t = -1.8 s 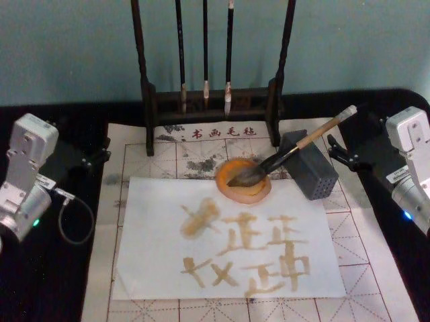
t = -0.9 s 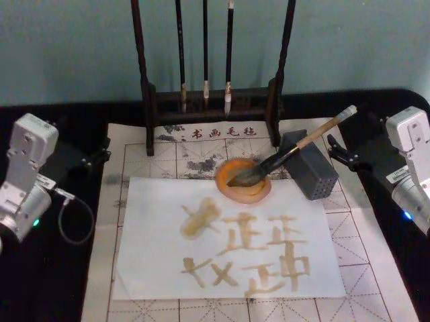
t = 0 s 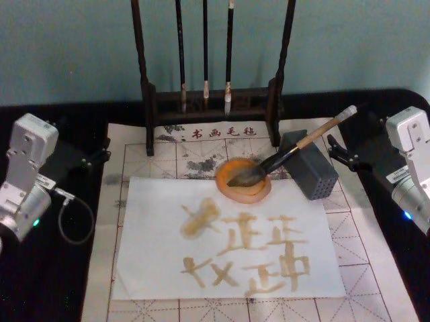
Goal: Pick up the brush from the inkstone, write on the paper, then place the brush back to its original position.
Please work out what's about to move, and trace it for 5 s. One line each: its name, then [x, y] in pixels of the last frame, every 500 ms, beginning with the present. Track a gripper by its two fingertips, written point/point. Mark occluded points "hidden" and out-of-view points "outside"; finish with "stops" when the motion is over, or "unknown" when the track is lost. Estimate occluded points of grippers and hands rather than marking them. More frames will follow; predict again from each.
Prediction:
large calligraphy brush with wooden handle: [290, 150] [290, 150] [290, 150] [290, 150] [290, 150] [290, 150] [290, 150] [290, 150] [290, 150] [289, 145] [288, 135]
robot's right gripper: [331, 137]/[370, 115] [332, 137]/[371, 117] [331, 135]/[367, 129] [328, 122]/[355, 134] [322, 110]/[344, 129] [317, 107]/[338, 127] [315, 107]/[336, 127] [318, 109]/[333, 123] [324, 114]/[329, 119] [325, 115]/[329, 119] [322, 107]/[327, 111]

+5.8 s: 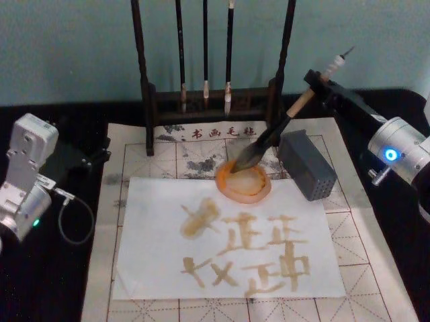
large calligraphy brush with wooden handle: [286, 119] [255, 118] [224, 118] [199, 139] [186, 148] [183, 150] [179, 153] [178, 161] [177, 170] [177, 166] [177, 172]
robot's right gripper: [310, 73]/[316, 75] [277, 67]/[283, 65] [231, 74]/[238, 71] [197, 98]/[203, 92] [182, 118]/[188, 112] [177, 122]/[183, 115] [178, 120]/[184, 112] [176, 133]/[182, 125] [174, 143]/[180, 134] [175, 139]/[180, 130] [174, 145]/[179, 136]

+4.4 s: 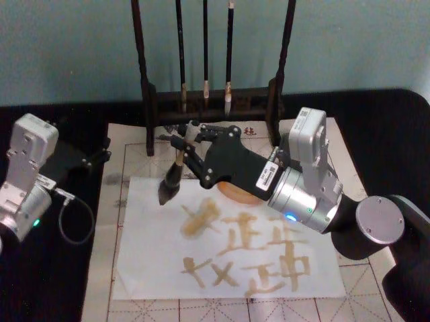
large calligraphy brush with wooden handle: [177, 164] [177, 170] [176, 180] [177, 194] [177, 199] [187, 157] [218, 127] [250, 117] [269, 122] [276, 128] [281, 133]
robot's right gripper: [175, 137]/[181, 128] [174, 143]/[180, 135] [173, 153]/[179, 144] [173, 171]/[178, 161] [173, 174]/[178, 164] [190, 125]/[196, 116] [226, 80]/[233, 75] [269, 73]/[276, 72] [292, 78]/[299, 79] [303, 86]/[309, 88] [308, 94]/[314, 96]

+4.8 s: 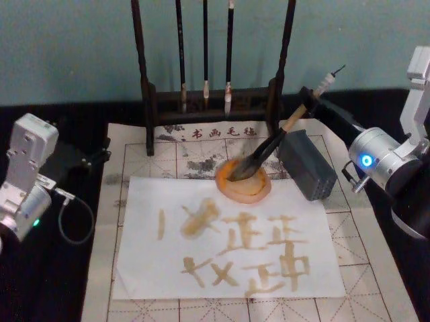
large calligraphy brush with wooden handle: [281, 132] [282, 135] [283, 138] [285, 141] [286, 144] [287, 145] [288, 146] stops
robot's right gripper: [305, 91]/[311, 93] [310, 96]/[316, 99] [312, 99]/[317, 102] [316, 105]/[321, 109] [319, 110]/[324, 114] [320, 111]/[325, 115] [316, 108]/[327, 117] [310, 103]/[332, 121] [309, 102]/[334, 122] [316, 113]/[341, 133] [320, 130]/[348, 142]

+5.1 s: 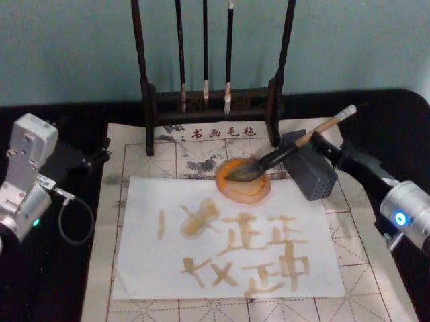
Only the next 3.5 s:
robot's right gripper: [315, 136]/[345, 142] [301, 157]/[337, 145] [301, 163]/[339, 147] stops

